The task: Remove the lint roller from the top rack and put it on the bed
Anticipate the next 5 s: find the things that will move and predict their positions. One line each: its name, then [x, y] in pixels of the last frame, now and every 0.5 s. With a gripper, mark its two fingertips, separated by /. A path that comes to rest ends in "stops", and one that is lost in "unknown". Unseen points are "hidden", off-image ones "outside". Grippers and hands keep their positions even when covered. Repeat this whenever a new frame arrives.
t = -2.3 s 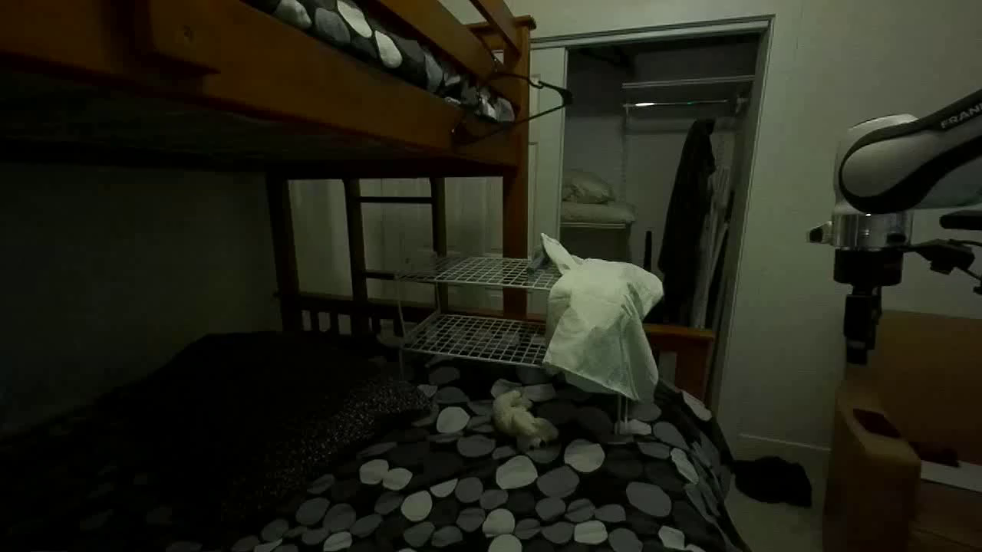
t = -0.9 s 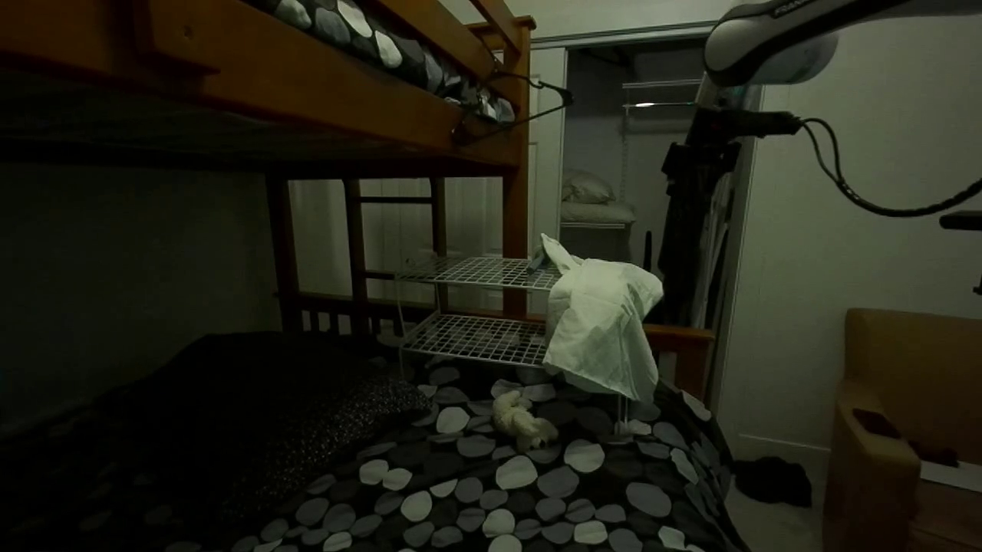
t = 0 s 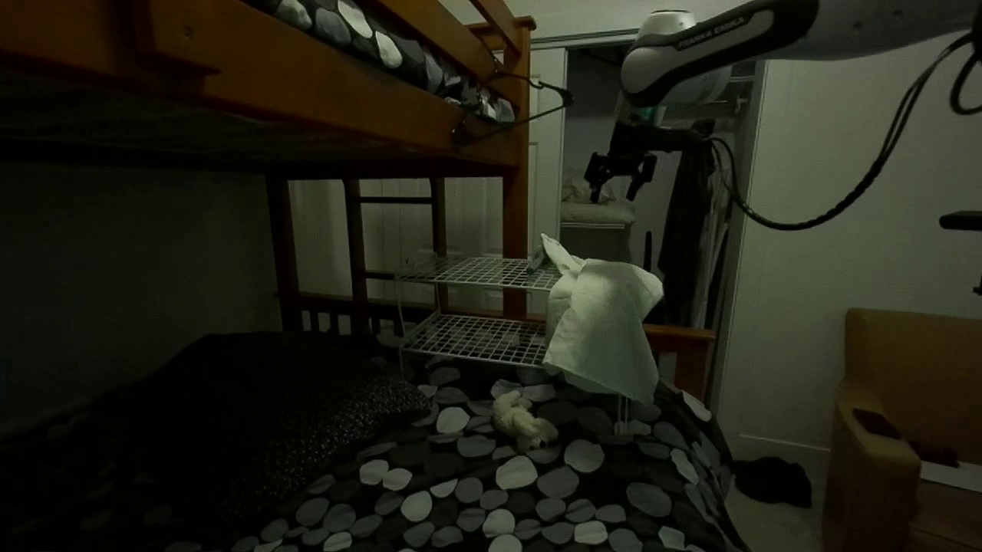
lint roller: [539, 261] [539, 261] [539, 261] [539, 261] [539, 261] [522, 255] [505, 250] [481, 249] [451, 254] [471, 258] [479, 260]
gripper: [631, 199]/[598, 201] [572, 225]/[539, 230] [569, 234]/[535, 237] [561, 268]/[523, 269] [554, 268]/[528, 266] [543, 269]/[523, 266] [527, 261]/[518, 260] [496, 241]/[487, 241] [473, 249]/[464, 250] [501, 280]/[493, 282] [538, 281]/[514, 287]

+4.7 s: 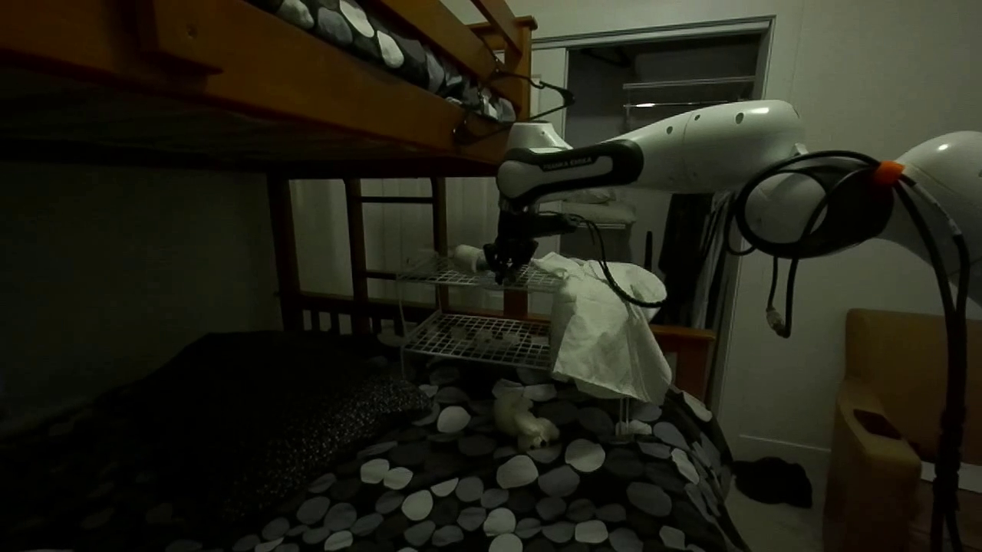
lint roller: [477, 259] [481, 260] [493, 258] [483, 247] [470, 237] hidden [450, 202] [424, 206] [398, 210] [373, 237] [335, 307]
gripper: [512, 280]/[501, 283] [540, 282]/[514, 288] [530, 280]/[521, 282] [520, 263]/[517, 263] [493, 250]/[490, 251] [481, 228]/[478, 229] [477, 227]/[474, 227] [442, 220]/[440, 221] [424, 233]/[421, 234] [405, 254]/[402, 255] [361, 336]/[358, 338]

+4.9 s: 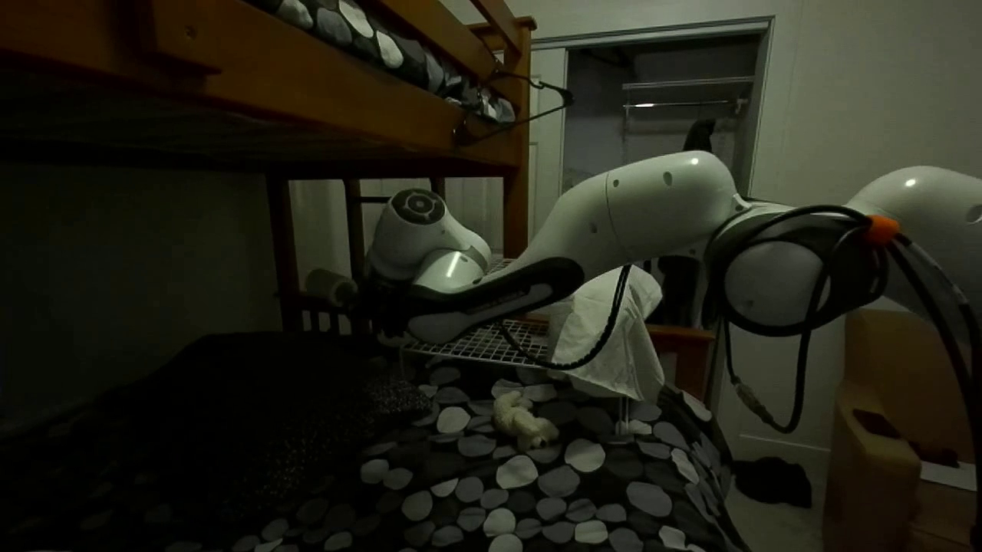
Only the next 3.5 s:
lint roller: [341, 293] [319, 348] [326, 325] [380, 362] [449, 423] hidden [469, 432] hidden
gripper: [371, 312]/[369, 313] [352, 371]/[349, 373] [359, 343]/[356, 345] [368, 336]/[350, 347] [337, 351]/[303, 379] [300, 465]/[261, 504] [335, 444]/[300, 477] [389, 521]/outside

